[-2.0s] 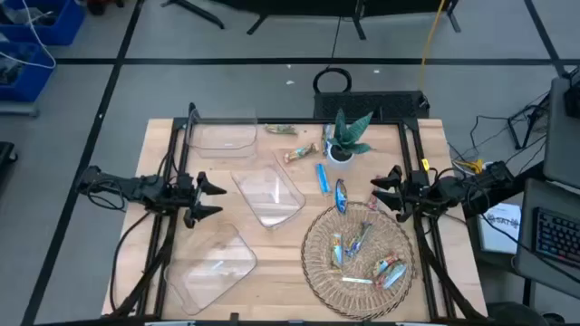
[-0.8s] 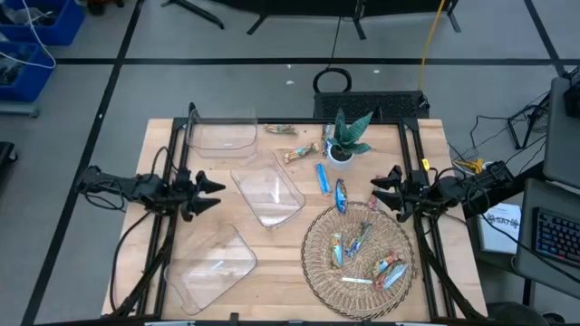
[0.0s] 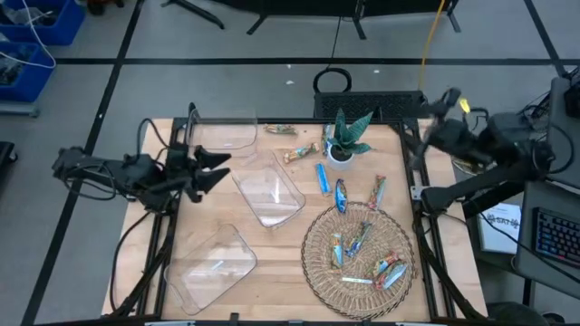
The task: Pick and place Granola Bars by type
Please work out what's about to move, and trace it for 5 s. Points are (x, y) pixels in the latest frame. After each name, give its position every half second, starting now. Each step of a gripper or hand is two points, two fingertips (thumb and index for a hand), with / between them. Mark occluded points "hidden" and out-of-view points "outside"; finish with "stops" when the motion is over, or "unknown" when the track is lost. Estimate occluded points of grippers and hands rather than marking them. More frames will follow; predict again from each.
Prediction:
dark blue and white granola bar: (325, 140) (325, 140) (325, 140) (325, 140) (325, 140) (325, 134) (324, 119) (324, 104) (329, 99) (286, 149) (261, 164)
human hand: outside outside outside (391, 263)/(396, 247) (375, 234)/(381, 218) (361, 254)/(367, 242) (370, 263)/(369, 252) (379, 272)/(372, 263) outside outside outside
robot's left gripper: (234, 156)/(233, 170) (253, 169)/(253, 183) (254, 173)/(253, 188) (255, 182)/(255, 200) (253, 174)/(256, 191) (253, 175)/(256, 194) (253, 174)/(256, 192) (252, 170)/(256, 187) (249, 147)/(255, 170) (248, 152)/(253, 177) (250, 160)/(251, 187)
robot's right gripper: (386, 121)/(396, 102) (365, 43)/(380, 29) (337, 60)/(350, 53) (337, 66)/(339, 53) (330, 88)/(324, 77) (329, 133)/(321, 127) (328, 133)/(326, 131) (335, 91)/(335, 90) (335, 96)/(335, 95) (284, 145)/(284, 144) (258, 164)/(258, 163)

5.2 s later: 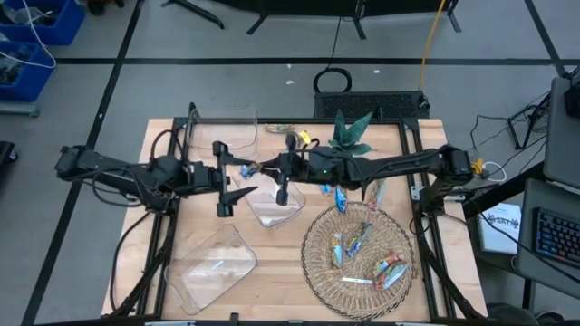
dark blue and white granola bar: (250, 170) (245, 168) (270, 181) (277, 190) (283, 196) stops
shiny blue granola bar: (341, 196) (341, 196) (341, 196) (341, 196) (341, 196) (339, 197) (338, 198) (329, 194) (315, 187) (300, 180) (290, 184)
robot's left gripper: (256, 164)/(257, 187) (257, 163)/(258, 166) (278, 184)/(278, 187) (281, 190)/(282, 193) (280, 176)/(283, 192) (280, 170)/(280, 188) (280, 169)/(280, 188) (281, 158)/(280, 175) (296, 158)/(296, 170) (303, 164)/(302, 173) (301, 175)/(300, 176)
robot's right gripper: (256, 166)/(256, 165) (272, 168)/(273, 158) (323, 185)/(324, 172) (341, 206)/(346, 196) (347, 199)/(355, 194) (340, 200)/(348, 197) (343, 201)/(343, 200) (328, 187)/(328, 187) (312, 171)/(312, 171) (299, 180)/(299, 179) (306, 190)/(305, 186)

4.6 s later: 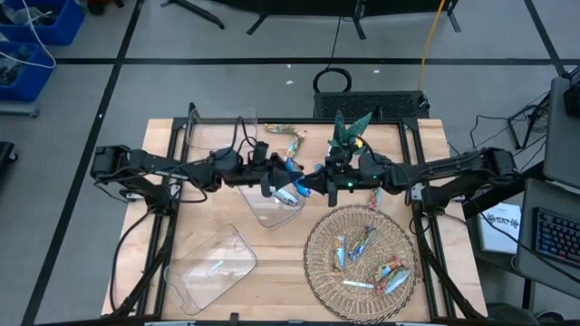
shiny blue granola bar: (297, 178) (288, 185) (279, 191) (270, 194) (270, 203) stops
dark blue granola bar: (362, 243) (362, 243) (362, 243) (362, 243) (362, 243) (356, 237) (343, 220) (301, 159) (278, 162) (272, 172) (267, 182)
robot's left gripper: (304, 170)/(302, 176) (300, 175)/(299, 176) (281, 186)/(282, 188) (274, 190)/(274, 192) (281, 188)/(283, 199) (279, 155)/(280, 171) (272, 143)/(271, 163) (282, 149)/(283, 170) (289, 157)/(289, 165) (291, 159)/(291, 161) (280, 177)/(280, 178)
robot's right gripper: (298, 179)/(298, 179) (314, 191)/(311, 186) (335, 207)/(332, 200) (366, 238)/(361, 228) (366, 240)/(362, 231) (368, 237)/(366, 233) (346, 215)/(346, 215) (303, 158)/(303, 157) (282, 166)/(282, 164) (296, 158)/(296, 148) (320, 199)/(318, 191)

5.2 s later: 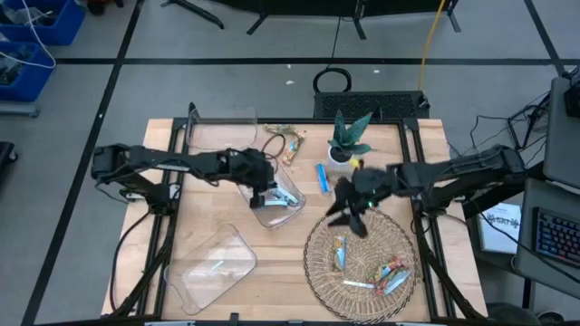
light blue and gold granola bar: (340, 254) (340, 254) (340, 254) (340, 250) (327, 218) (308, 179) (297, 178) (290, 177) (274, 197) (237, 246) (235, 252)
robot's left gripper: (277, 186)/(277, 187) (275, 191)/(276, 198) (286, 185)/(284, 204) (288, 177)/(286, 197) (289, 176)/(287, 195) (286, 158)/(288, 180) (294, 167)/(296, 188) (296, 174)/(296, 175) (289, 190)/(289, 191) (246, 248)/(246, 249) (235, 260)/(235, 261)
robot's right gripper: (328, 225)/(327, 216) (338, 252)/(331, 243) (346, 256)/(337, 248) (341, 252)/(336, 247) (327, 218)/(327, 217) (311, 173)/(311, 173) (293, 174)/(293, 174) (293, 174)/(293, 174) (320, 188)/(314, 175) (315, 200)/(312, 187) (315, 200)/(313, 187)

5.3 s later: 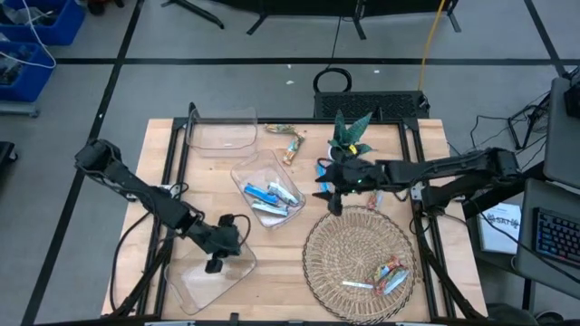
light blue granola bar: (323, 179) (323, 179) (323, 179) (324, 177) (319, 169) (307, 164) (287, 167) (284, 170) (266, 202) (240, 251) (237, 262)
robot's left gripper: (238, 253)/(237, 258) (240, 249)/(235, 263) (237, 245)/(232, 257) (235, 245)/(230, 256) (251, 207)/(248, 218) (264, 163)/(262, 171) (291, 154)/(289, 162) (299, 168)/(299, 168) (289, 189)/(289, 189) (233, 270)/(233, 270) (237, 265)/(238, 271)
robot's right gripper: (313, 194)/(315, 182) (319, 211)/(325, 201) (315, 192)/(324, 186) (319, 186)/(327, 183) (323, 191)/(323, 191) (312, 169)/(312, 169) (291, 179)/(291, 179) (290, 186)/(290, 185) (321, 206)/(315, 193) (351, 203)/(345, 190) (350, 202)/(344, 189)

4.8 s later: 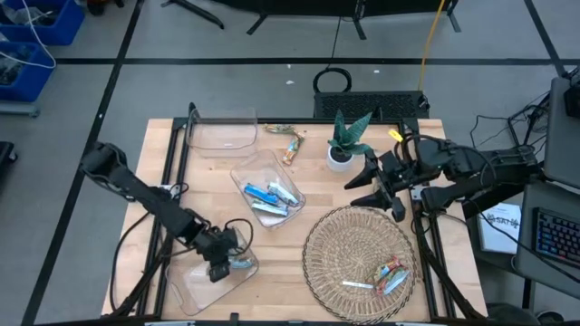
light blue granola bar: (236, 257) (239, 270) (240, 275) stops
robot's left gripper: (229, 264)/(229, 266) (255, 234)/(261, 238) (276, 136)/(282, 141) (293, 140)/(299, 144) (293, 143)/(298, 145) (290, 147)/(295, 151) (305, 140)/(310, 145) (287, 134)/(295, 141) (286, 148)/(294, 155) (287, 148)/(294, 154) (287, 152)/(288, 152)

